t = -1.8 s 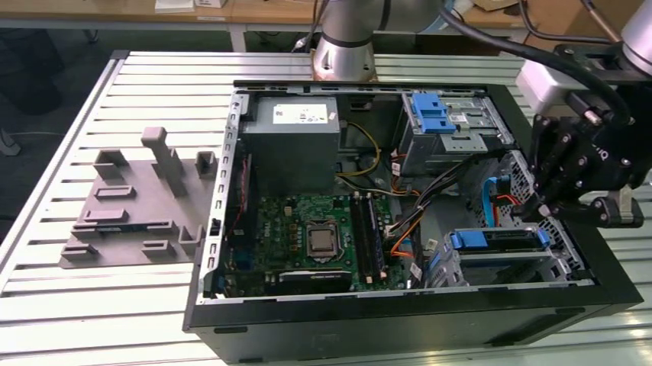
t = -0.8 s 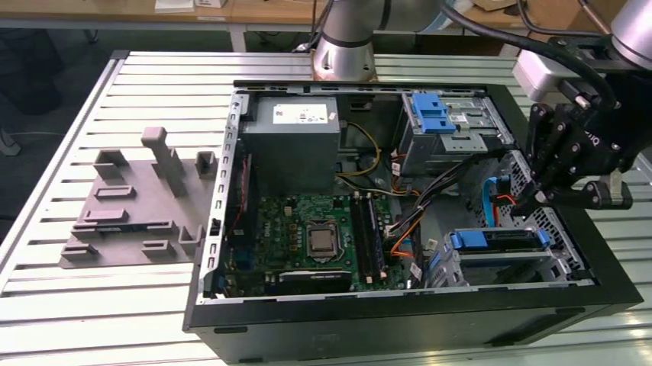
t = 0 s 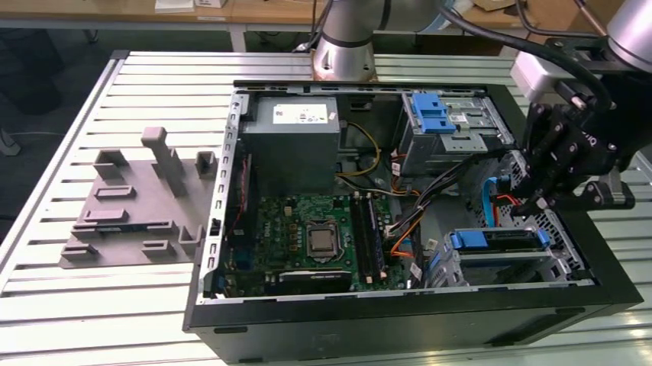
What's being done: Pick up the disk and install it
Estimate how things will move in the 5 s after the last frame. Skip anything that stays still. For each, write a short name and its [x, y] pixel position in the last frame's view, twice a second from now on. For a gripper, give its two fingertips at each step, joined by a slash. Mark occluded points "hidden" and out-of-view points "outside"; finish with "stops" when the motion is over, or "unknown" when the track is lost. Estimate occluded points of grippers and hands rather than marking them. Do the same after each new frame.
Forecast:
black robot gripper: [514, 213]/[511, 196] [514, 214]/[511, 196] [513, 215]/[510, 197] [513, 215]/[510, 200] [512, 217]/[510, 203] [512, 220]/[510, 206] [512, 222]/[510, 210] [512, 224]/[510, 212] [512, 226]/[510, 214] stops

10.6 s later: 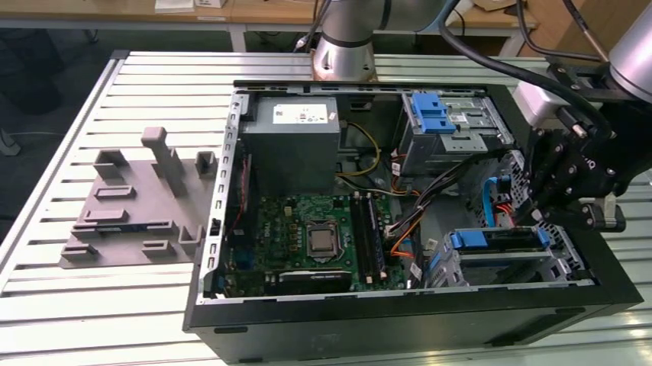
black robot gripper: [517, 225]/[513, 216] [515, 224]/[511, 215] [512, 224]/[509, 215] [510, 224]/[507, 215] [511, 221]/[508, 212] [515, 216]/[512, 207] [514, 213]/[511, 204] [512, 207]/[508, 198] [510, 200]/[506, 192] [507, 193]/[504, 185] [505, 186]/[501, 179]

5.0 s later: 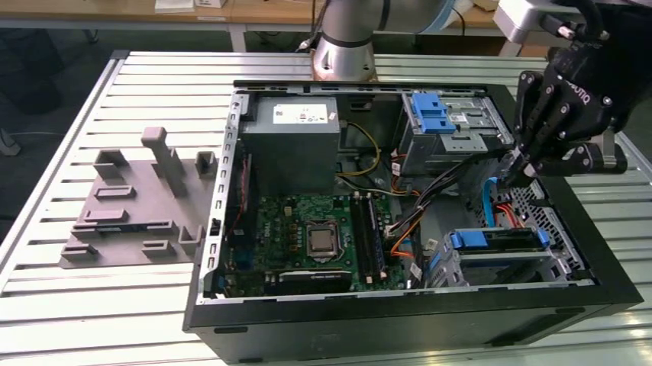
black robot gripper: [505, 186]/[501, 179] [504, 184]/[500, 177] [503, 183]/[499, 176] [501, 184]/[497, 177] [500, 186]/[496, 178] [499, 188]/[495, 180] [497, 192]/[493, 183] [497, 195]/[493, 187] [496, 199]/[492, 191] [496, 206]/[492, 197] [496, 212]/[493, 202]

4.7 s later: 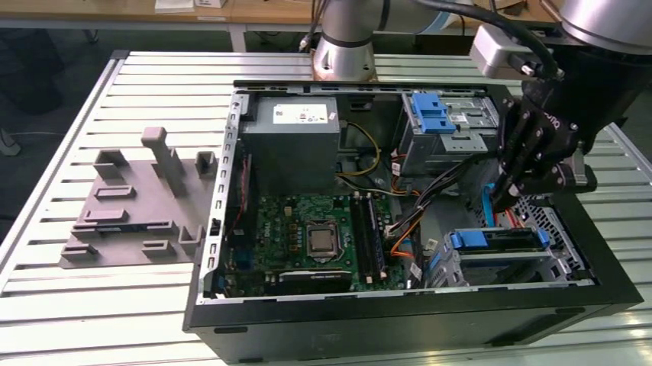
black robot gripper: [495, 210]/[492, 200] [497, 215]/[494, 204] [498, 222]/[494, 211] [498, 230]/[494, 219] [498, 231]/[494, 220] stops

